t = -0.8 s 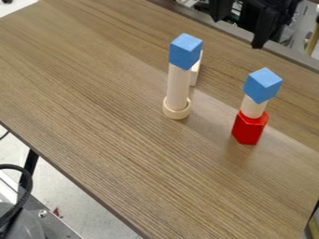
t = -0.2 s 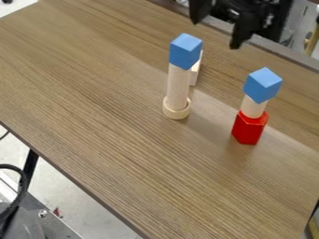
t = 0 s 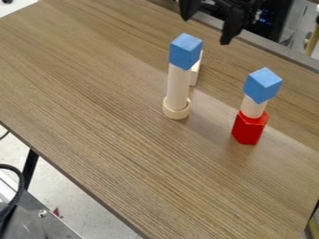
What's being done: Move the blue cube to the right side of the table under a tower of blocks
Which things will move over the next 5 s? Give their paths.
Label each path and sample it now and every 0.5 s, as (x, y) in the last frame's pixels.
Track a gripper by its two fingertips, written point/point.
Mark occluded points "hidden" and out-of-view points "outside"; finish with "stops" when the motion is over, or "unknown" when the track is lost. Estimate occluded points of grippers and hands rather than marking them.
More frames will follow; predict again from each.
blue cube: (185, 51) (185, 51) (185, 51) (185, 50) (184, 49) (222, 36) (259, 23) (276, 64) (272, 135) (260, 169) (248, 182)
black robot gripper: (186, 19)/(224, 43) (174, 26)/(212, 46) (169, 31)/(204, 48) (175, 35)/(203, 48) (180, 38)/(202, 47) (218, 24)/(241, 31) (255, 11)/(279, 16) (274, 50)/(296, 62) (272, 118)/(291, 142) (262, 145)/(280, 176) (254, 151)/(272, 188)

